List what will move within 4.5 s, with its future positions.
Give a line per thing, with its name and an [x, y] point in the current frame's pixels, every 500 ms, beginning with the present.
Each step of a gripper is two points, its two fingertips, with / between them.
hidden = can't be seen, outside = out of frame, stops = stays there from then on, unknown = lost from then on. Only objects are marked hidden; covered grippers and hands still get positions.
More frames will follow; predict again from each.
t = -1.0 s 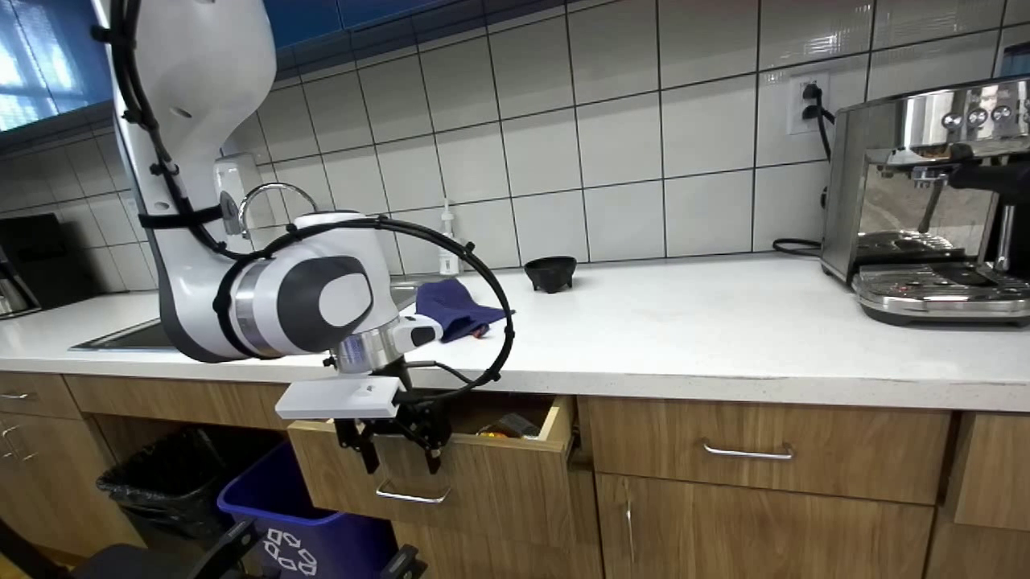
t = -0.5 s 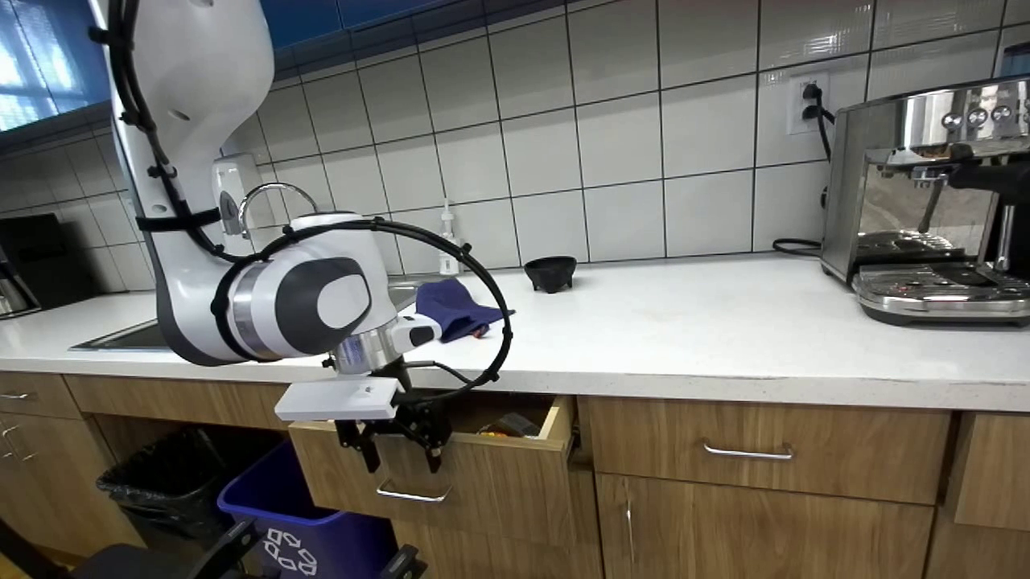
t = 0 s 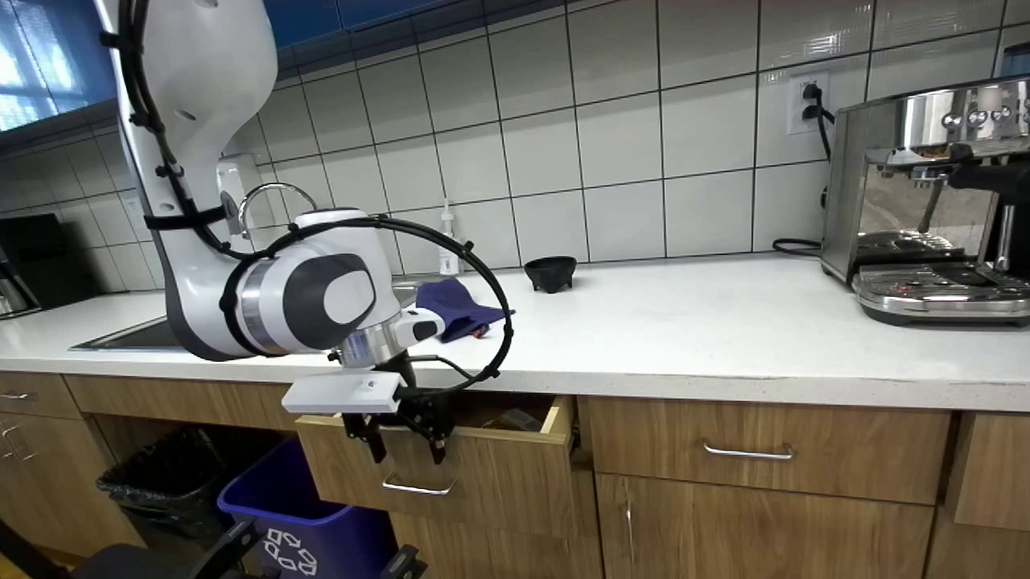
wooden drawer with metal handle: [443, 462] [448, 454] [454, 448] [459, 443] [464, 439] stops
gripper: [438, 458]/[381, 460] [445, 447]/[390, 448] [452, 437]/[399, 439] [458, 428]/[407, 431] [459, 419]/[410, 422] [461, 413]/[413, 416] [457, 415]/[410, 417] [445, 407]/[397, 408] [437, 388]/[389, 388] [432, 371]/[383, 370]

